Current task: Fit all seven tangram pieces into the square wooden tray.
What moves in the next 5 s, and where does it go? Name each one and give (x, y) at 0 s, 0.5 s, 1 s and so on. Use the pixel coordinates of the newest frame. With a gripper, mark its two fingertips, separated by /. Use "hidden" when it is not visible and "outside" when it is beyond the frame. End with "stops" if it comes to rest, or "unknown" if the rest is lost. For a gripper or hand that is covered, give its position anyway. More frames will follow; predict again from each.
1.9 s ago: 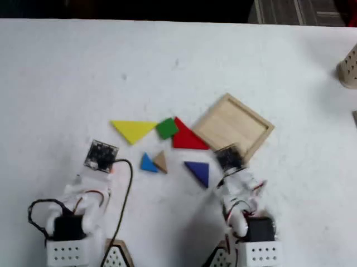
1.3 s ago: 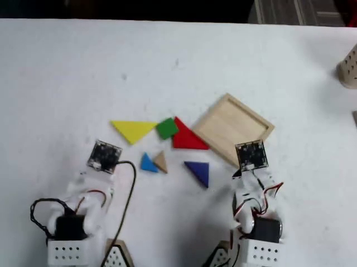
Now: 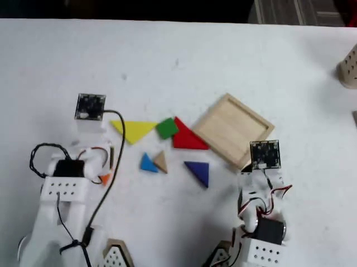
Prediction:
square wooden tray: (233, 131) (233, 131) (233, 131) (233, 131) (250, 143) (266, 156) (270, 159) stops
left gripper: (95, 169)/(112, 167) (95, 169)/(120, 164) (86, 168)/(112, 162) (86, 168)/(112, 162) (86, 168)/(112, 162) (86, 168)/(113, 162) (81, 169)/(107, 161) (75, 169)/(99, 160) stops
right gripper: (257, 196)/(265, 195) (267, 174)/(275, 172) (226, 144)/(239, 133) (219, 147)/(231, 137) (232, 143)/(242, 134) (246, 139)/(253, 131) (225, 152)/(236, 142) (196, 169)/(213, 156) (195, 172)/(213, 160) (195, 174)/(213, 161) (195, 174)/(211, 161)

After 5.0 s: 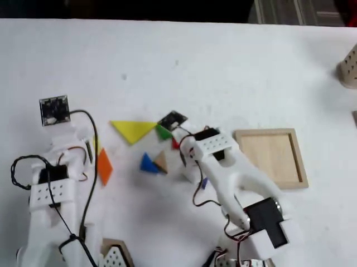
purple triangle: (200, 171) (201, 171) (204, 169) (206, 167) (209, 166) (209, 162) (211, 164) (213, 167) (213, 169) (212, 170) (246, 162)
large red triangle: (187, 137) (187, 137) (187, 137) (187, 137) (187, 137) (187, 137) (188, 133) (189, 130) stops
right gripper: (195, 174)/(211, 161) (199, 175)/(213, 164) (199, 171)/(212, 161) (199, 167)/(211, 159) (199, 162)/(210, 156) (196, 157)/(206, 151) (201, 155)/(211, 149) (206, 158)/(219, 152) (206, 169)/(223, 161) (204, 172)/(220, 164) (239, 162)/(253, 157)

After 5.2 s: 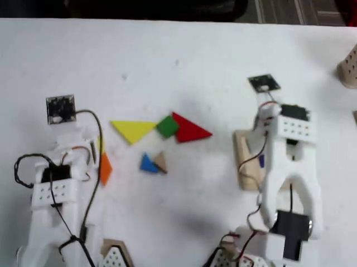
purple triangle: (269, 157) hidden hidden (282, 143) (283, 142) (284, 141) (284, 141) hidden (284, 141) stops
left gripper: (80, 169)/(104, 160) (80, 169)/(105, 160) (80, 169)/(105, 160) (82, 169)/(106, 160) (84, 169)/(109, 161) (84, 169)/(109, 161) (81, 169)/(105, 160) (70, 169)/(94, 156) (65, 170)/(90, 152) (75, 172)/(106, 153) (85, 175)/(122, 155)
right gripper: (261, 155)/(276, 152) (271, 148)/(285, 145) (285, 143)/(297, 142) (288, 149)/(299, 148) (280, 157)/(289, 156) (282, 150)/(290, 150) (271, 151)/(280, 150) (232, 156)/(241, 154) (201, 159)/(209, 156) (213, 160)/(221, 157) (224, 160)/(232, 158)

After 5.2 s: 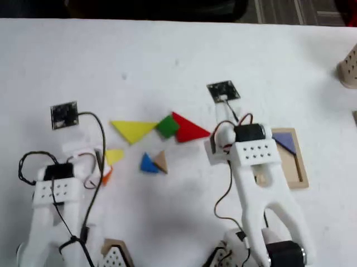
square wooden tray: (271, 159) (271, 159) (271, 159) (271, 159) (271, 159) (271, 159) (271, 159) (271, 159) (271, 159) (271, 159) (263, 159)
purple triangle: (284, 141) (284, 141) (284, 141) hidden hidden (284, 141) (284, 141) (284, 141) (284, 141) (284, 141) (277, 141)
orange parallelogram: (104, 167) (104, 168) (109, 170) (116, 166) (156, 150) (224, 146) (254, 161) (254, 162) (254, 162) (254, 162) (247, 163)
left gripper: (89, 176)/(128, 155) (95, 174)/(122, 162) (102, 173)/(120, 169) (111, 167)/(127, 165) (151, 151)/(166, 155) (217, 146)/(230, 157) (247, 156)/(274, 162) (222, 137)/(272, 127) (143, 123)/(201, 102) (88, 157)/(141, 134) (77, 180)/(122, 156)
right gripper: (229, 160)/(237, 158) (228, 162)/(236, 160) (228, 163)/(236, 161) (245, 160)/(253, 159) (293, 170)/(301, 170) (339, 191)/(347, 194) (345, 197)/(353, 201) (341, 196)/(348, 199) (319, 181)/(327, 183) (301, 173)/(309, 173) (290, 172)/(298, 173)

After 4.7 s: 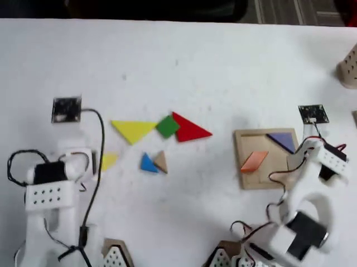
square wooden tray: (271, 159) (257, 160) (243, 161) (229, 162) (230, 165) stops
purple triangle: (284, 141) (272, 141) (260, 142) (248, 143) (246, 147) hidden hidden hidden hidden hidden hidden
large red triangle: (189, 130) (184, 129) (180, 128) (176, 128) stops
green square: (167, 127) (165, 130) (163, 132) (161, 135) stops
orange parallelogram: (254, 162) (241, 163) (228, 164) (215, 165) (215, 166) (215, 166) (225, 174) (226, 175) (228, 177) (222, 168) (223, 164)
left gripper: (77, 179)/(124, 155) (77, 180)/(121, 156) (77, 182)/(118, 157) (77, 184)/(115, 157) (77, 186)/(115, 160) (74, 186)/(112, 159) (73, 185)/(110, 155) stops
right gripper: (297, 172)/(306, 173) (285, 172)/(293, 173) (272, 172)/(280, 172) (259, 172)/(268, 172) (257, 176)/(268, 175) (224, 171)/(233, 169) (218, 171)/(226, 169) (225, 177)/(233, 175) (231, 182)/(240, 181) (227, 172)/(236, 170) (229, 166)/(238, 165)

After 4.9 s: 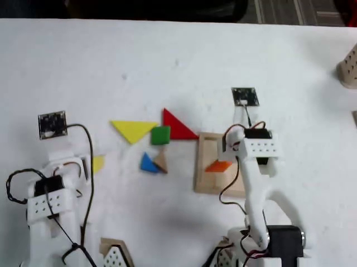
orange parallelogram: (223, 164) hidden hidden hidden hidden (222, 144) stops
left gripper: (73, 185)/(110, 156) (73, 185)/(110, 155) (73, 185)/(110, 155) (73, 185)/(110, 155) (73, 185)/(110, 155) (73, 185)/(110, 155) (73, 185)/(110, 155) (73, 185)/(110, 155) (73, 185)/(110, 154) (71, 185)/(105, 157) (71, 185)/(90, 174)
right gripper: (233, 162)/(241, 161) (215, 181)/(224, 179) (217, 169)/(226, 167) (219, 159)/(228, 158) (222, 157)/(230, 156) (227, 156)/(235, 155) (230, 155)/(238, 153) (230, 149)/(238, 147) (214, 142)/(222, 140) (181, 139)/(189, 136) (168, 145)/(176, 141)

